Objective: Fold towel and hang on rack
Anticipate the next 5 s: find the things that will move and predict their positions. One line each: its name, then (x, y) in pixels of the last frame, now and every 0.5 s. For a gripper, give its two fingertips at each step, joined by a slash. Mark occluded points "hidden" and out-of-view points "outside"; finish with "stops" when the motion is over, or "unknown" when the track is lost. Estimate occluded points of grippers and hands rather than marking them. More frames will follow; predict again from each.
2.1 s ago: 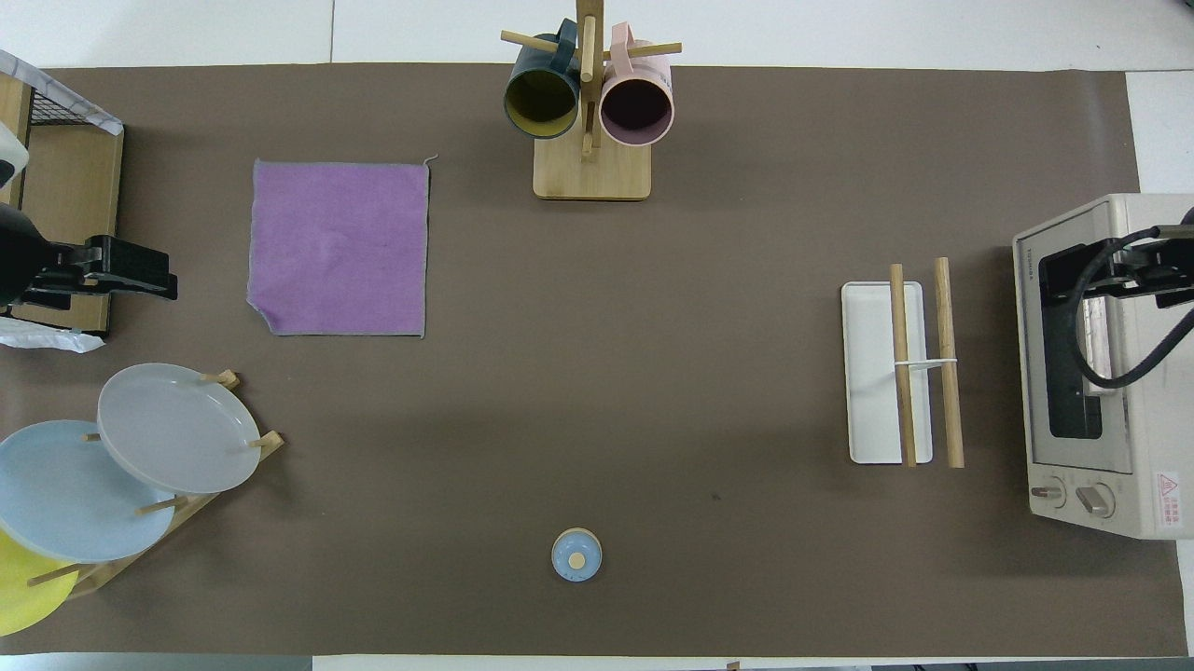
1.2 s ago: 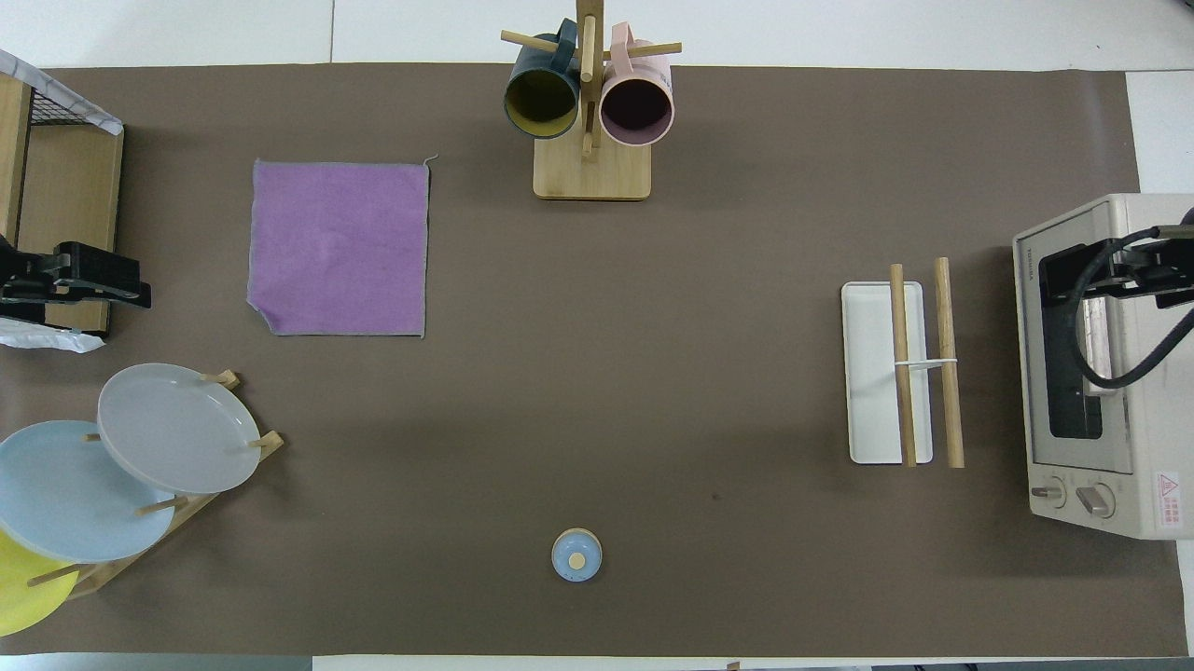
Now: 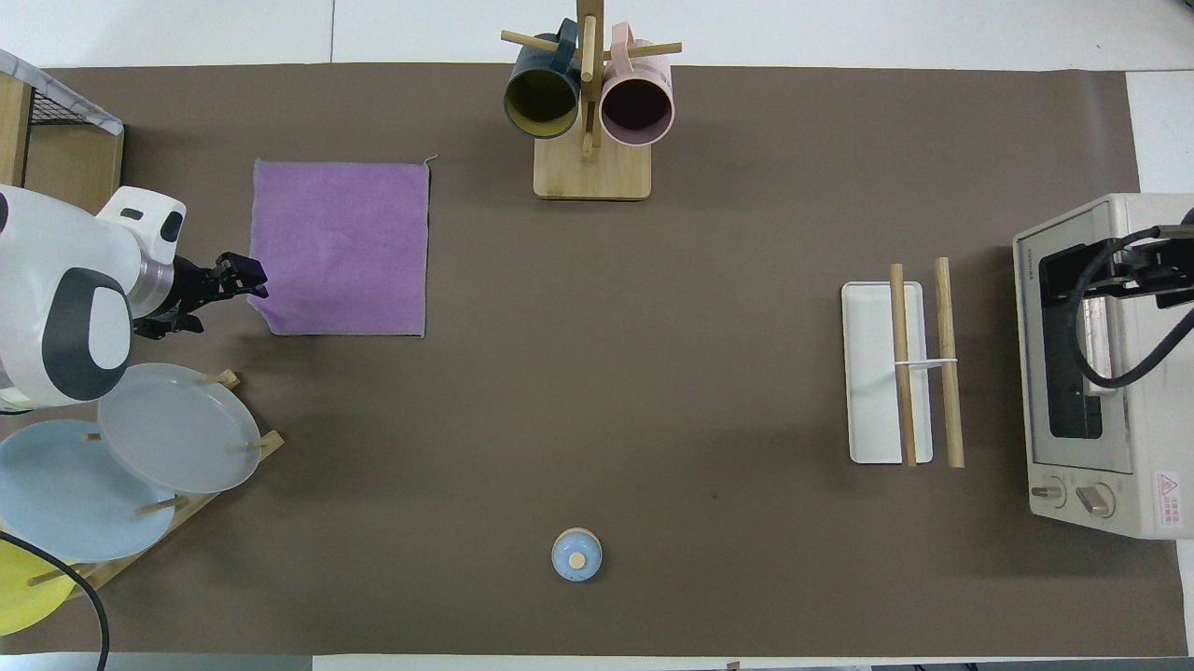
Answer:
purple and grey towel: (338, 248) (338, 248) (338, 248) (338, 248) (338, 248) (343, 246) (383, 247) (405, 258) stops
robot's left gripper: (259, 290)/(199, 321) (271, 313)/(226, 344) (268, 317)/(238, 339) (267, 306)/(235, 326) (253, 316)/(252, 317) (259, 287)/(257, 287) (395, 296)/(393, 296) (434, 329)/(402, 321) (383, 295)/(319, 292) (403, 301)/(346, 301) (403, 301)/(352, 301)

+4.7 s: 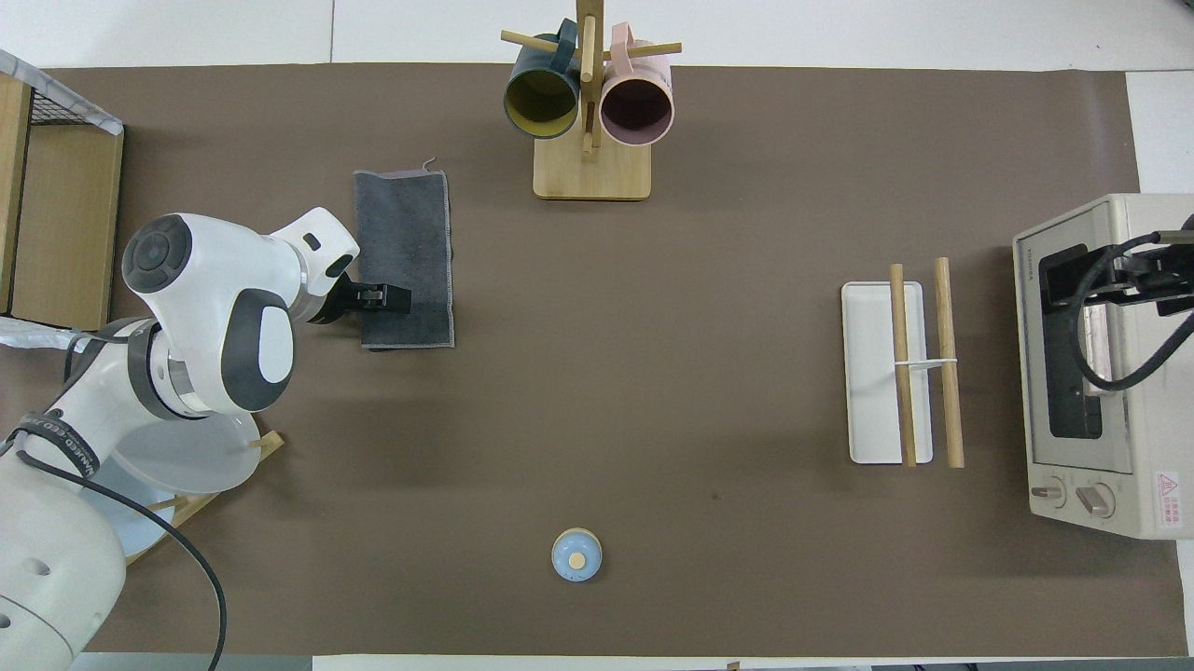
purple and grey towel: (405, 259) (405, 259) (405, 259) (403, 260) (400, 254) (398, 249) (411, 259) (455, 260) (491, 261) (505, 262) (511, 264)
robot's left gripper: (404, 302)/(348, 302) (402, 302)/(355, 302) (397, 307)/(362, 307) (384, 310)/(378, 310) (374, 298)/(372, 298) (378, 259)/(377, 261) (407, 239)/(406, 241) (458, 223)/(458, 226) (492, 222)/(493, 225) (510, 217)/(511, 220) (516, 222)/(517, 225)
robot's right gripper: (1163, 303)/(1055, 302) (1159, 303)/(1050, 303) (1158, 303)/(1050, 303) (1156, 303)/(1048, 303) (1157, 301)/(1049, 301) (1149, 321)/(1044, 318) (1101, 348)/(1004, 331) (1007, 373)/(936, 305) (798, 324)/(789, 216) (636, 279)/(665, 178) (572, 277)/(599, 187)

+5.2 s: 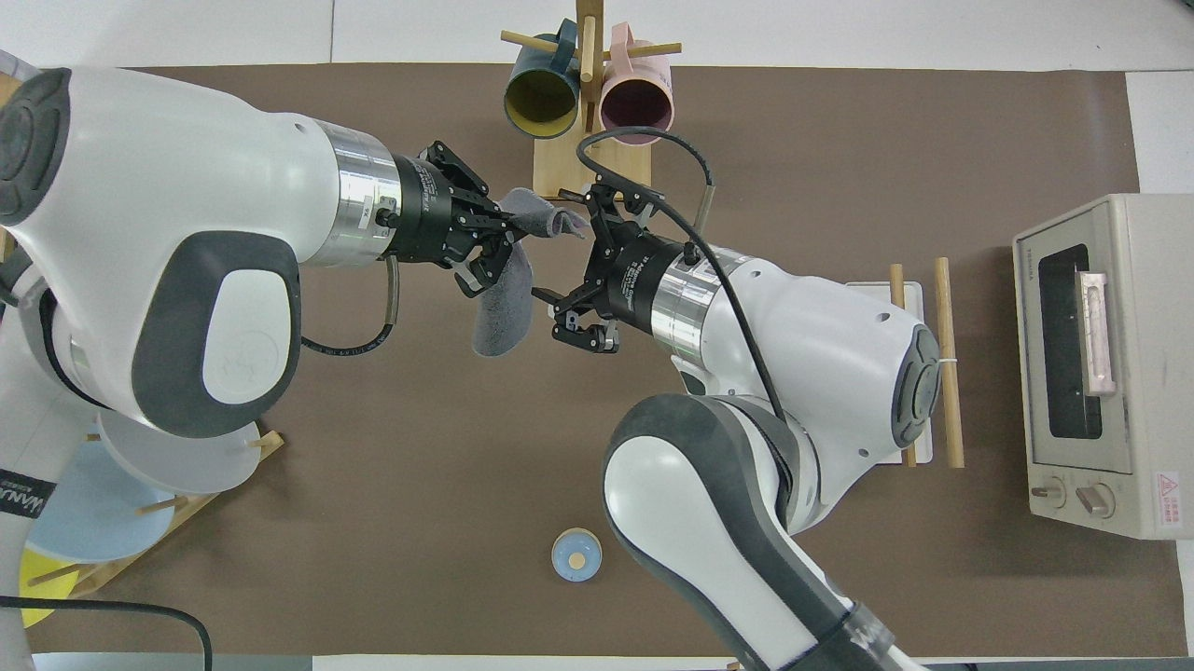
purple and grey towel: (511, 267) (521, 268) (535, 268) (533, 274) (670, 319) (814, 347) (909, 352) (942, 353) (920, 356) stops
robot's left gripper: (517, 224)/(518, 227) (530, 232)/(531, 235) (529, 236)/(530, 239) (519, 220)/(537, 266) (461, 226)/(469, 314) (347, 204)/(332, 288) (277, 222)/(216, 276) (214, 229)/(122, 250) (174, 306)/(74, 314) (180, 285)/(84, 295) (187, 280)/(91, 289)
robot's right gripper: (541, 287)/(565, 198) (531, 272)/(545, 210) (538, 243)/(538, 241) (541, 272)/(541, 270) (679, 336)/(678, 335) (872, 326)/(870, 326) (983, 340)/(981, 340) (1025, 347)/(1023, 347) (1071, 340)/(998, 333) (1141, 317)/(1043, 312) (1169, 325)/(1062, 321)

